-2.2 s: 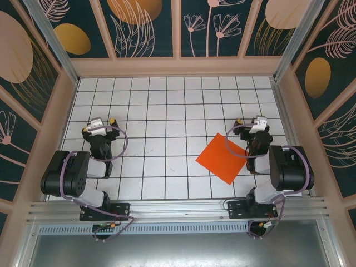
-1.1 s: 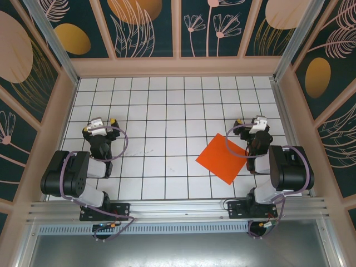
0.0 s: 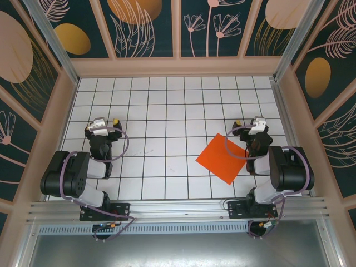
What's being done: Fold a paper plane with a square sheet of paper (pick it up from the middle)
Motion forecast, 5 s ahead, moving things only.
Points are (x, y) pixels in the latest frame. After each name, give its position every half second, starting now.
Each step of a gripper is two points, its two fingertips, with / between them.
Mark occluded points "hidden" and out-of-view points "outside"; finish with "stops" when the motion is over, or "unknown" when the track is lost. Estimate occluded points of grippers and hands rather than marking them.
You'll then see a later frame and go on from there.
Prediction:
orange square paper sheet: (224, 158) (224, 158) (224, 158) (221, 156) (218, 153) (211, 149) (187, 138) (181, 139) stops
robot's left gripper: (94, 124)/(114, 120) (88, 121)/(109, 116) (81, 115)/(97, 102) (105, 125)/(118, 116) (121, 137)/(131, 128) (125, 140)/(135, 132) (129, 144)/(138, 136) (133, 145)/(143, 137) (134, 143)/(144, 136) stops
robot's right gripper: (239, 120)/(257, 122) (240, 112)/(259, 115) (231, 115)/(245, 125) (216, 135)/(229, 146) (213, 145)/(226, 155) (199, 140)/(213, 147) (172, 134)/(186, 135) (168, 137)/(182, 137) (170, 133)/(184, 135) (174, 137)/(188, 141) (173, 134)/(190, 137)

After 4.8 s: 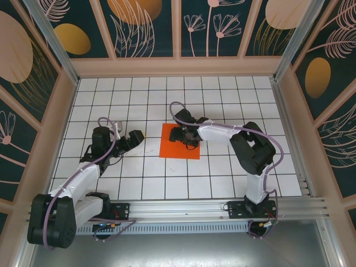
orange square paper sheet: (181, 141) (181, 141) (181, 141) (181, 141) (181, 141) (180, 141) (180, 141) (171, 137) (171, 142) (176, 143) (180, 144)
robot's left gripper: (133, 142)/(144, 135) (133, 141)/(144, 134) (133, 141)/(144, 134) (133, 141)/(144, 135) (136, 143)/(146, 136) (137, 144)/(147, 137) (137, 143)/(147, 136) (136, 143)/(147, 136) (137, 143)/(147, 136) (139, 144)/(148, 137) (141, 142)/(151, 135)
robot's right gripper: (174, 138)/(189, 142) (173, 134)/(191, 138) (171, 136)/(190, 138) (172, 139)/(191, 140) (173, 140)/(190, 141) (173, 139)/(190, 140) (177, 139)/(185, 139) (167, 130)/(173, 132) (172, 141)/(179, 144) (176, 140)/(186, 144) (183, 141)/(195, 145)

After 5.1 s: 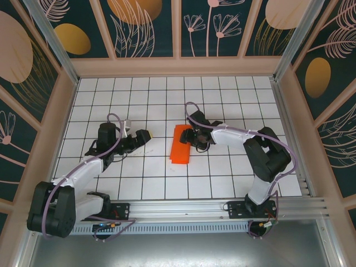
robot's left gripper: (142, 142)/(152, 136) (143, 143)/(153, 137) (143, 144)/(153, 137) (143, 144)/(153, 138) (145, 145)/(155, 138) (146, 145)/(156, 139) (151, 147)/(162, 142) (163, 144)/(165, 143) (173, 140)/(173, 140) (175, 142)/(175, 142) (175, 144)/(175, 144)

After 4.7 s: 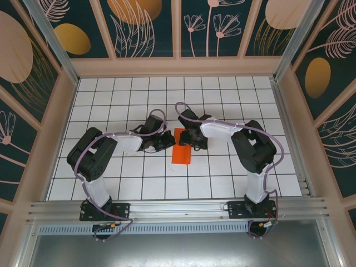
robot's right gripper: (185, 144)/(200, 147) (185, 144)/(200, 147) (183, 143)/(199, 145) (183, 133)/(187, 135) (185, 142)/(187, 143) (189, 148)/(191, 149) (186, 145)/(188, 146) (187, 152)/(188, 153) (183, 152)/(185, 153) (184, 156)/(186, 157) (185, 160)/(187, 161)

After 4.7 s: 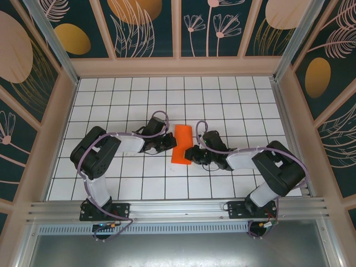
robot's right gripper: (184, 156)/(186, 157) (185, 160)/(187, 161) (186, 161)/(188, 162) (188, 143)/(190, 144) (187, 142)/(189, 143) (187, 143)/(189, 144) (187, 134)/(190, 135) (188, 138)/(190, 139) (189, 133)/(191, 134) (188, 129)/(190, 130) (189, 129)/(191, 130)

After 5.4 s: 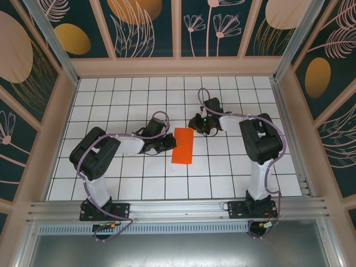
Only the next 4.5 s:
robot's right gripper: (189, 126)/(191, 128) (190, 127)/(192, 128) (190, 127)/(192, 128) (186, 131)/(188, 132) (187, 148)/(189, 150) (183, 150)/(185, 151) (184, 159)/(187, 160) (185, 163)/(188, 164) (191, 139)/(194, 141) (189, 125)/(191, 127)

